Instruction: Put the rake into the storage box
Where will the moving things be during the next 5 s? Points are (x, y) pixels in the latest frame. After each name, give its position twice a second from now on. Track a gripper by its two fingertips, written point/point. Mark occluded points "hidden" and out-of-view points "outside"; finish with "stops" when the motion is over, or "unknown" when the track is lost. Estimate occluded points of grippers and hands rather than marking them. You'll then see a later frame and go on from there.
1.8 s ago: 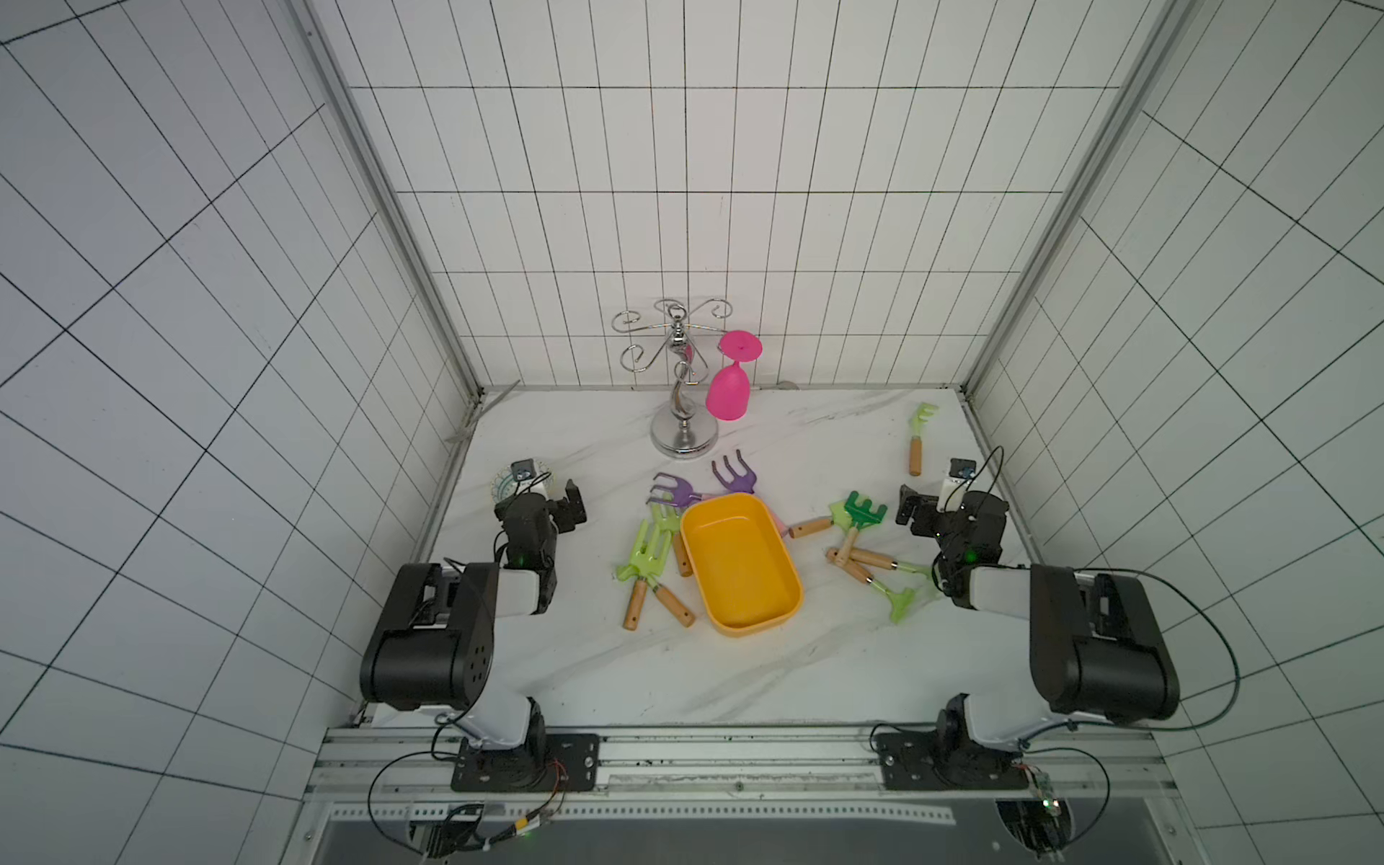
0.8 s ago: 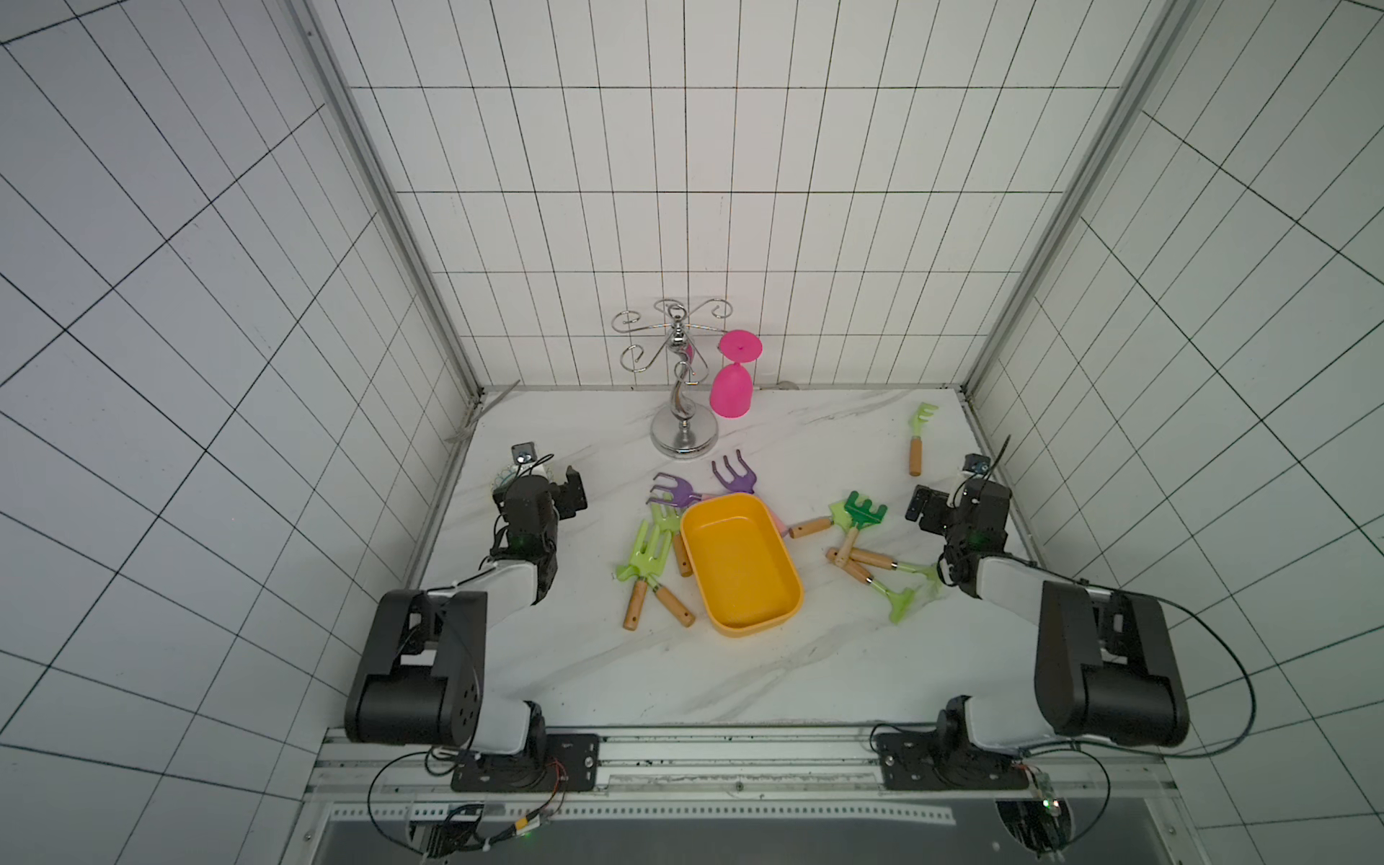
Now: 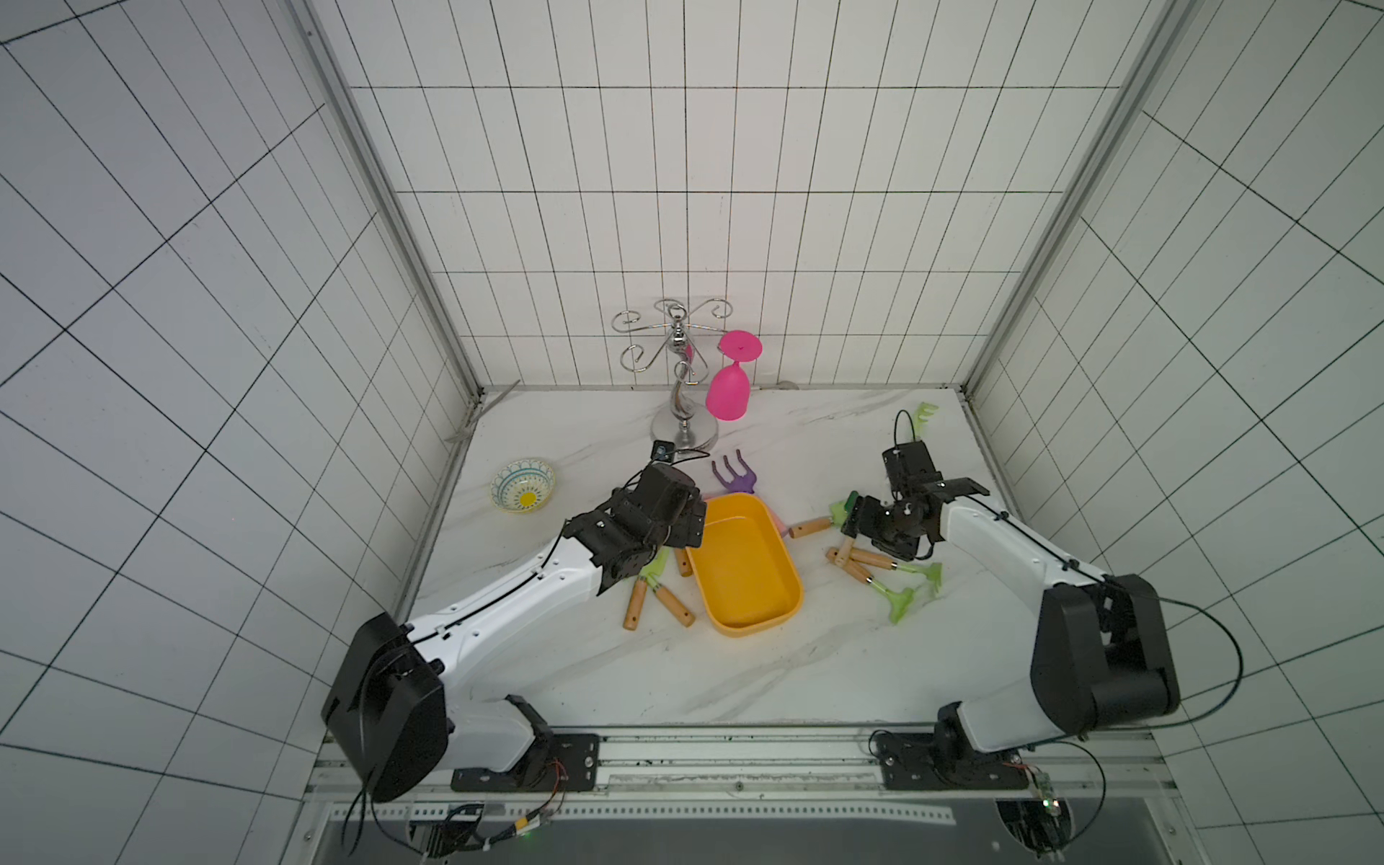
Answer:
dark green rake with wooden handle: (856, 525) (856, 525) (851, 524) (831, 501) (753, 537) (727, 560) stops
robot's left gripper: (638, 500)/(693, 509) (642, 507)/(696, 519) (637, 511)/(691, 522) (661, 505)/(714, 519) (615, 505)/(665, 497) (605, 514)/(655, 502) (605, 527)/(655, 514) (635, 498)/(687, 498) (700, 502)/(748, 525) (690, 504)/(739, 530) (673, 495)/(722, 518)
robot's right gripper: (844, 529)/(878, 545) (837, 534)/(865, 546) (842, 540)/(850, 543) (836, 515)/(845, 517) (735, 548)/(743, 544) (729, 571)/(737, 567) (712, 581)/(737, 571) (756, 531)/(795, 520) (869, 501)/(907, 510) (892, 470)/(926, 478) (898, 454)/(928, 461)

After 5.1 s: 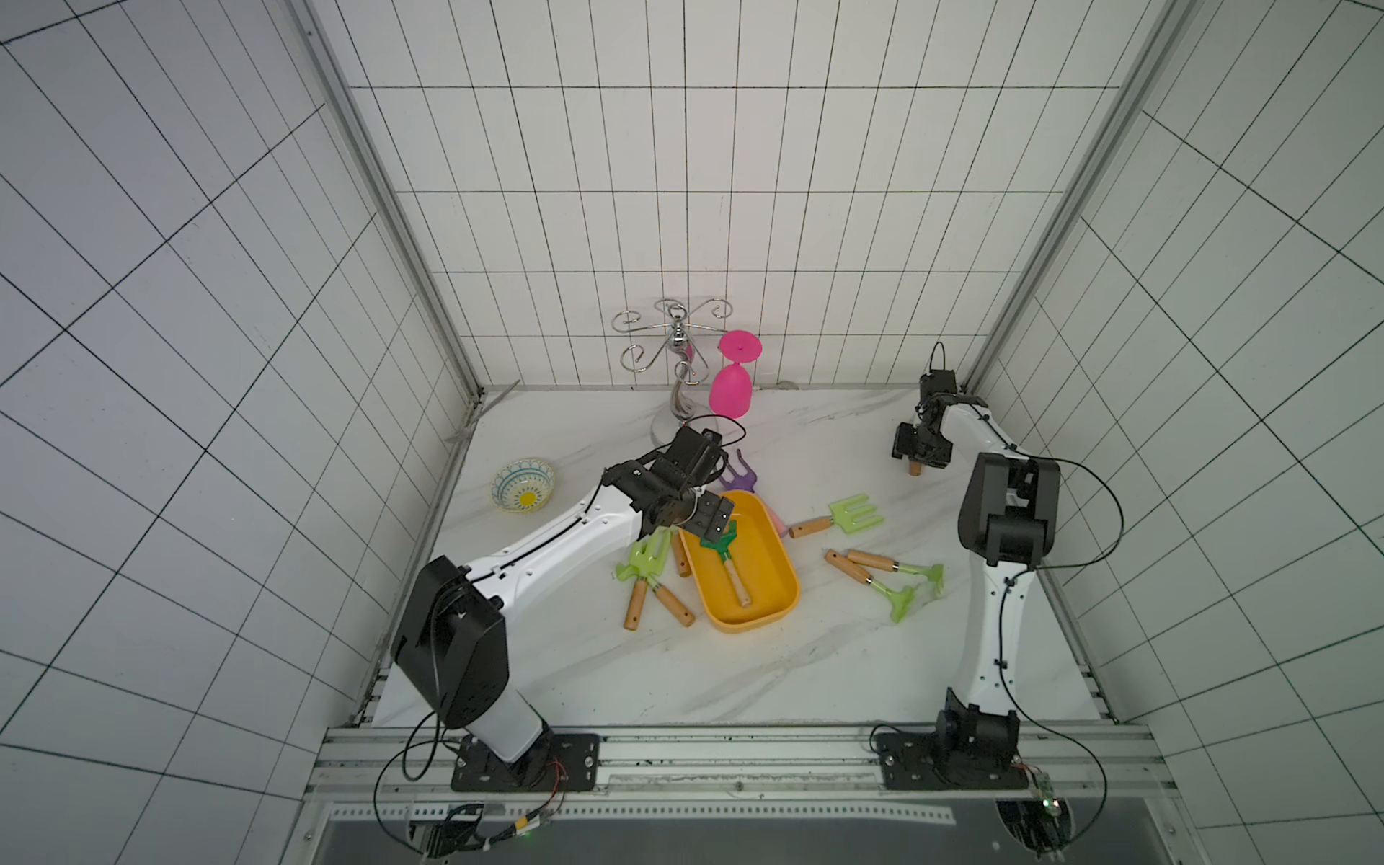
light green rake with wooden handle: (919, 437) (919, 439) (912, 427) (845, 448) (794, 470) (778, 489) (773, 497) (772, 494) (763, 497) stops
robot's left gripper: (671, 493)/(720, 516) (666, 491)/(715, 512) (672, 476)/(723, 488) (709, 461)/(738, 465) (763, 486)/(780, 497) (759, 483)/(779, 493) (759, 490)/(788, 495) (769, 499)/(784, 501) (770, 501)/(779, 502) (767, 498)/(771, 500) (763, 494)/(767, 497)
robot's right gripper: (900, 455)/(927, 461) (911, 456)/(922, 459) (906, 436)/(916, 441) (822, 476)/(827, 480) (786, 499)/(787, 501) (765, 526)/(767, 527) (768, 526)/(776, 525) (767, 530)/(776, 527) (762, 525)/(787, 513) (758, 528)/(763, 523) (743, 526)/(743, 524)

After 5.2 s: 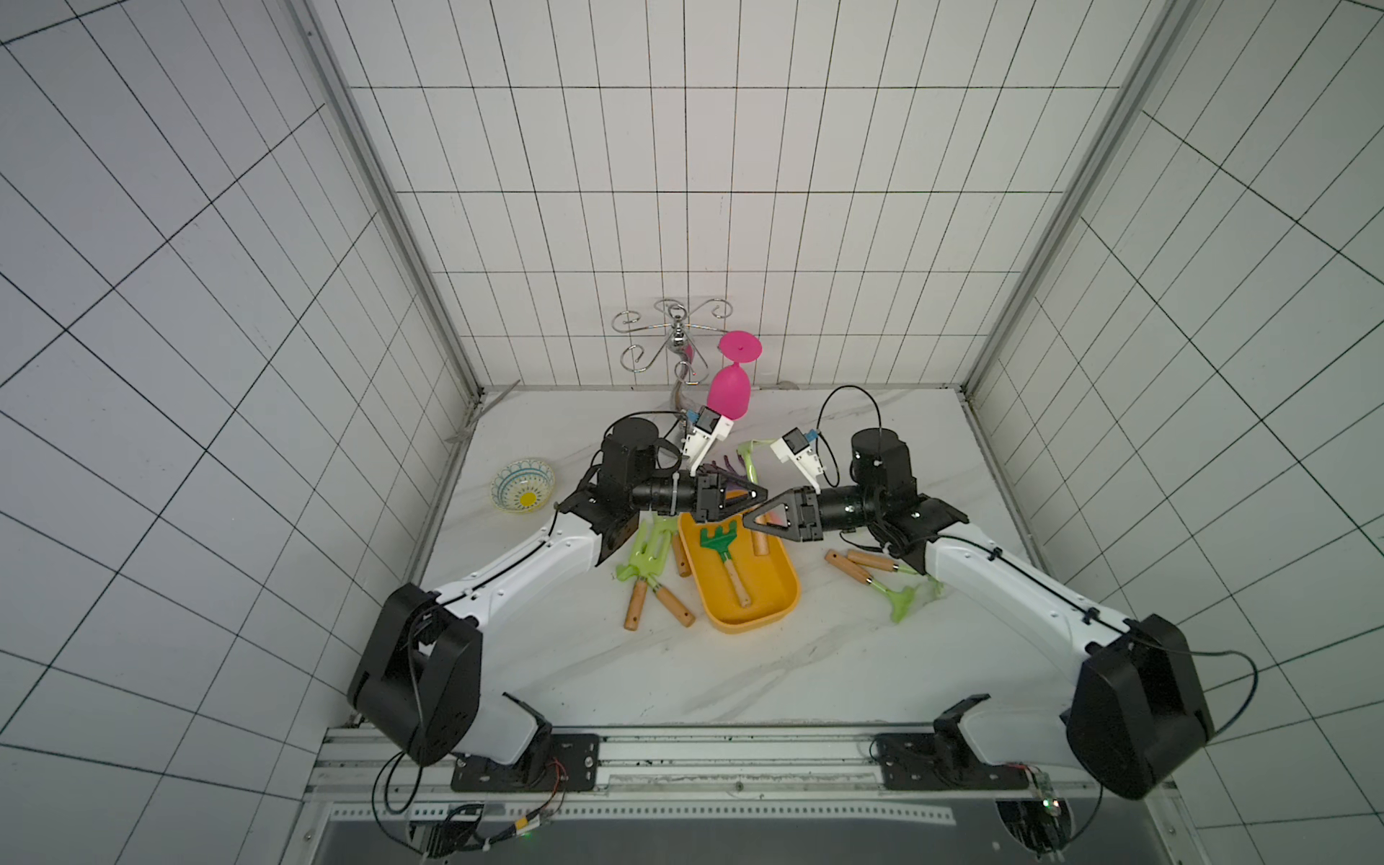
light green rake with wooden handle: (755, 497) (785, 510) (759, 558) stops
light green rake with wooden handle: (900, 569) (900, 569) (900, 569) hidden (900, 569) (900, 569) (900, 569) (900, 569) (898, 559) (897, 549) (896, 537)
robot's left gripper: (761, 490)/(767, 495) (673, 499)/(714, 502) (590, 515)/(638, 503) (591, 525)/(639, 513) (592, 532)/(640, 520) (597, 532)/(644, 521) (686, 531)/(732, 545) (771, 523)/(813, 550) (715, 537)/(760, 562) (665, 537)/(713, 552) (646, 540)/(697, 553)
robot's right gripper: (741, 522)/(743, 520) (771, 533)/(779, 532) (759, 588)/(770, 584) (762, 594)/(772, 589) (758, 576)/(770, 571) (749, 565)/(779, 553) (857, 531)/(895, 541) (883, 553)/(918, 572) (869, 556)/(900, 581) (872, 546)/(893, 563) (875, 540)/(888, 549)

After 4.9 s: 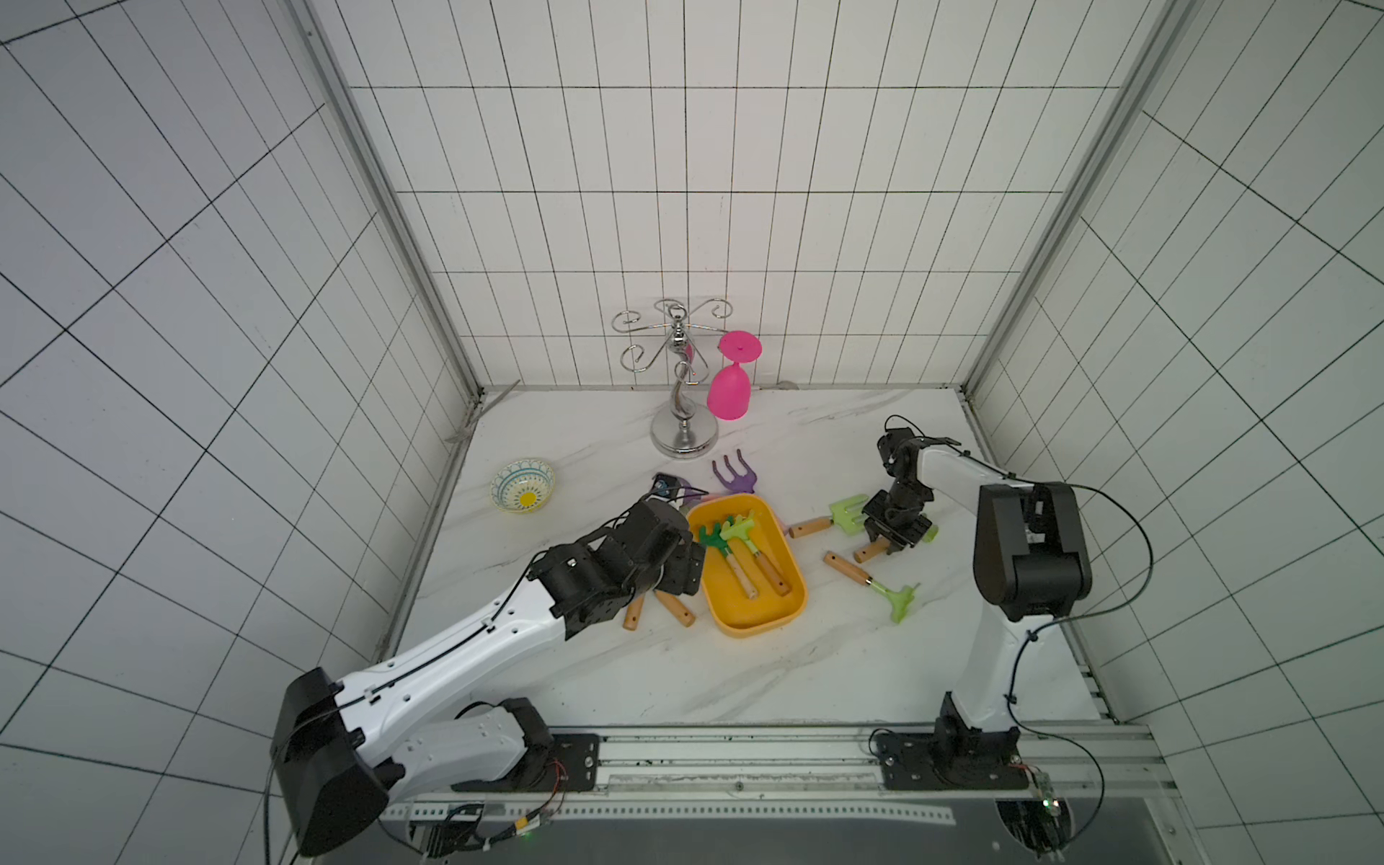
light green rake with wooden handle: (897, 538) (891, 530) (865, 520) (839, 510) (813, 513) (787, 534) (760, 556) stops
robot's left gripper: (650, 540)/(700, 554) (648, 532)/(699, 546) (689, 522)/(736, 538) (709, 489)/(751, 501) (689, 534)/(728, 538) (669, 548)/(709, 547) (632, 559)/(675, 556) (631, 563)/(674, 564) (707, 530)/(747, 556) (822, 549)/(847, 592) (836, 559)/(855, 601)
robot's right gripper: (875, 541)/(889, 552) (877, 541)/(887, 547) (876, 534)/(887, 539) (842, 503)/(854, 504) (802, 519)/(814, 518) (760, 548)/(771, 544) (760, 576)/(770, 572) (748, 576)/(764, 569) (764, 536)/(802, 526) (946, 512)/(1002, 543) (949, 525)/(1000, 565)

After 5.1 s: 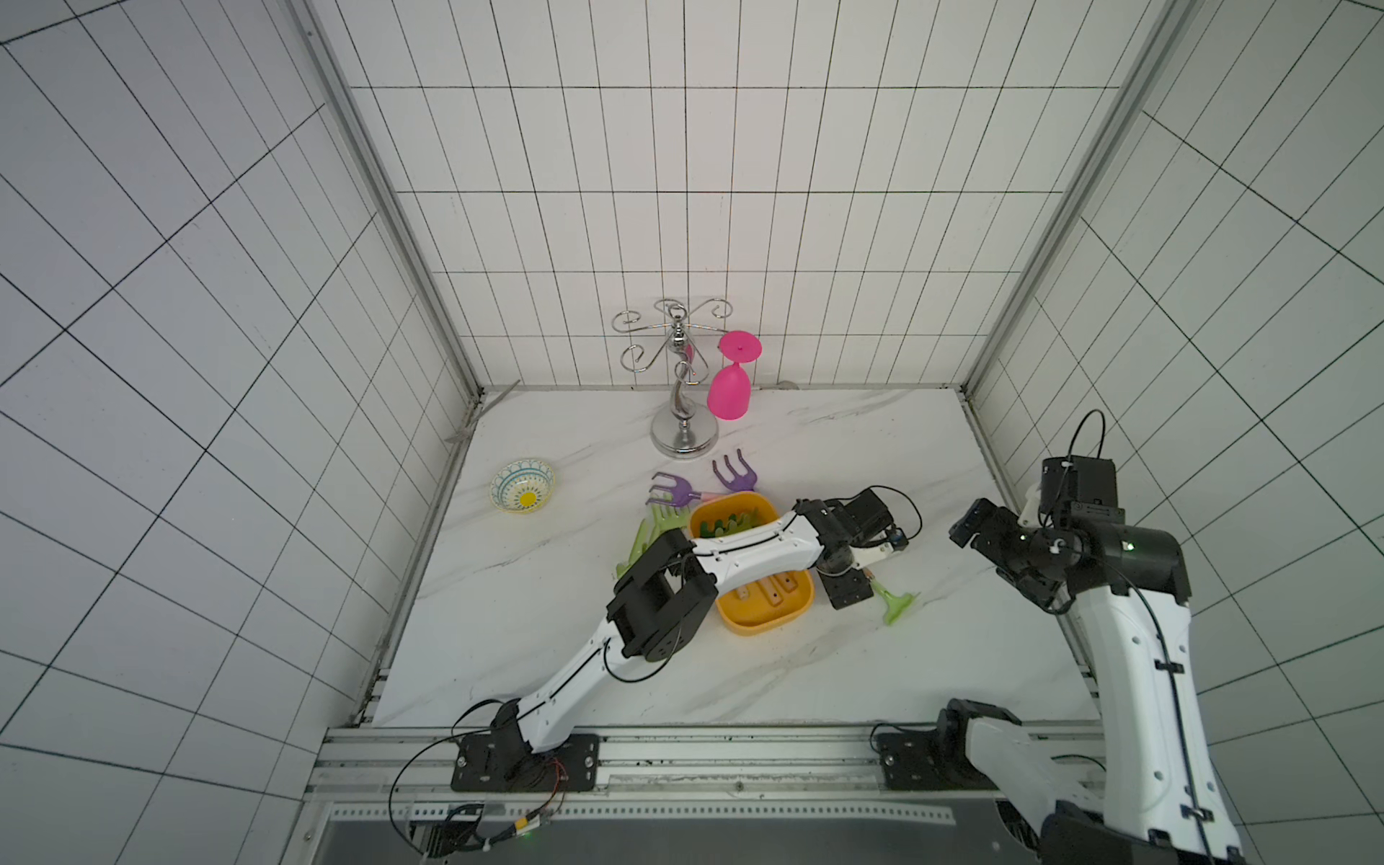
light green rake with wooden handle: (874, 586) (874, 585) (874, 584) (874, 586) (874, 586) (874, 586) (874, 586) (874, 586) (870, 584) (862, 578) (844, 564)
robot's left gripper: (838, 559)/(857, 601) (839, 553)/(855, 596) (855, 548)/(865, 593) (867, 552)/(873, 599) (839, 550)/(856, 590) (827, 531)/(857, 566) (806, 479)/(841, 511) (743, 477)/(781, 506) (718, 474)/(758, 506) (712, 480)/(752, 512) (737, 493)/(771, 522)
robot's right gripper: (954, 531)/(1007, 571) (969, 545)/(1027, 585) (964, 546)/(1022, 585) (963, 551)/(1020, 590) (953, 573)/(1010, 614) (939, 578)/(991, 615) (877, 569)/(922, 581) (848, 573)/(876, 570) (850, 578)/(864, 575) (851, 568)/(862, 565) (820, 554)/(830, 548)

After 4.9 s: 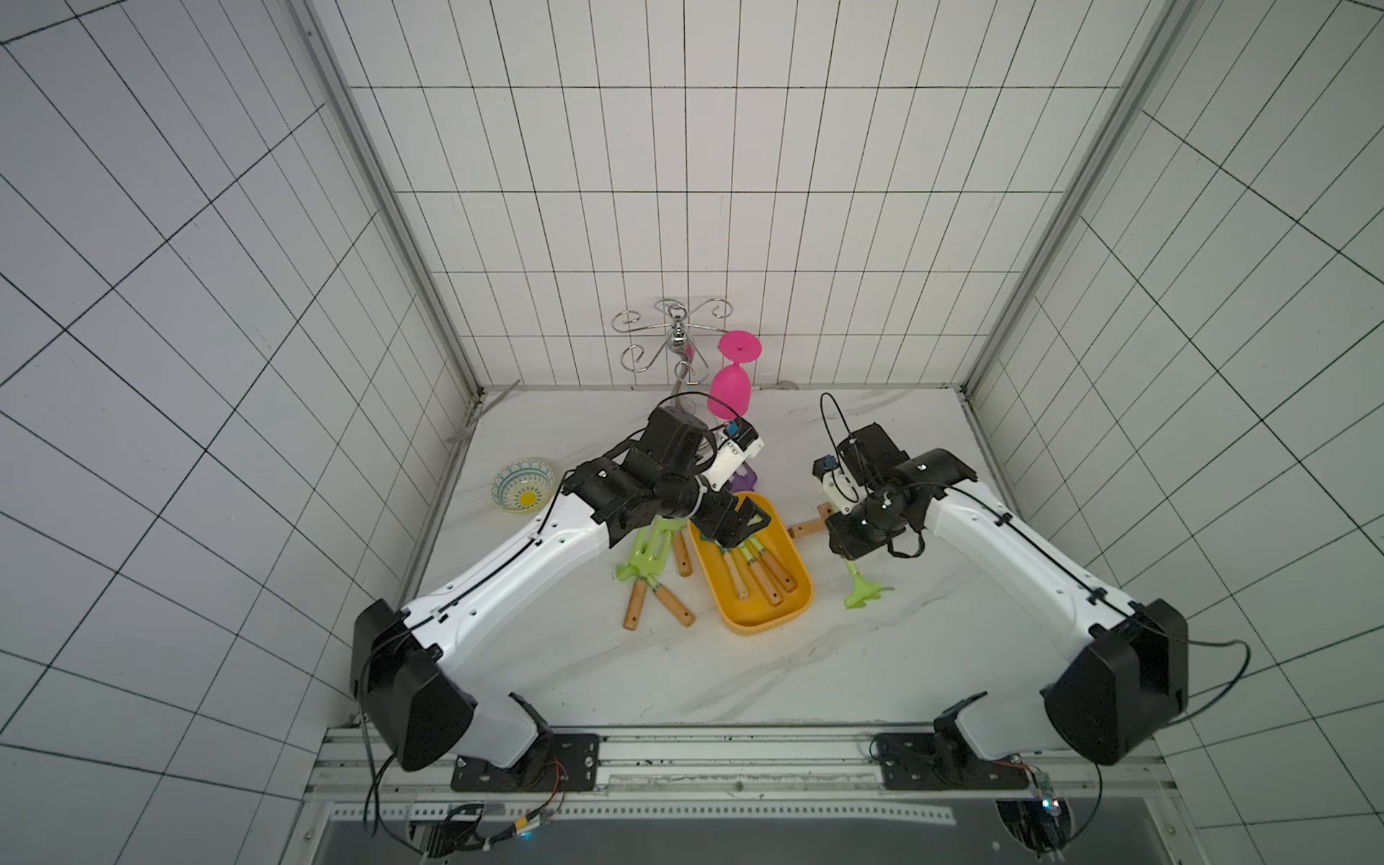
light green rake with wooden handle: (850, 562) (820, 573) (816, 566) (812, 557) (807, 549) (815, 537) (822, 529) (823, 525) (822, 524) (827, 515) (837, 504)
robot's left gripper: (733, 489)/(767, 521) (757, 518)/(784, 532) (766, 523)/(788, 523) (776, 522)/(782, 522) (772, 513)/(777, 512) (769, 484)/(775, 485) (784, 506)/(792, 510) (782, 497)/(791, 502) (772, 506)/(780, 513) (767, 511)/(786, 528) (687, 502)/(729, 518)
robot's right gripper: (832, 549)/(842, 543) (799, 563)/(808, 554) (793, 559)/(802, 550) (785, 560)/(794, 551) (778, 547)/(800, 530) (846, 468)/(873, 488) (833, 481)/(833, 519) (816, 497)/(813, 537) (796, 498)/(794, 526) (791, 500)/(790, 514) (819, 469)/(824, 480)

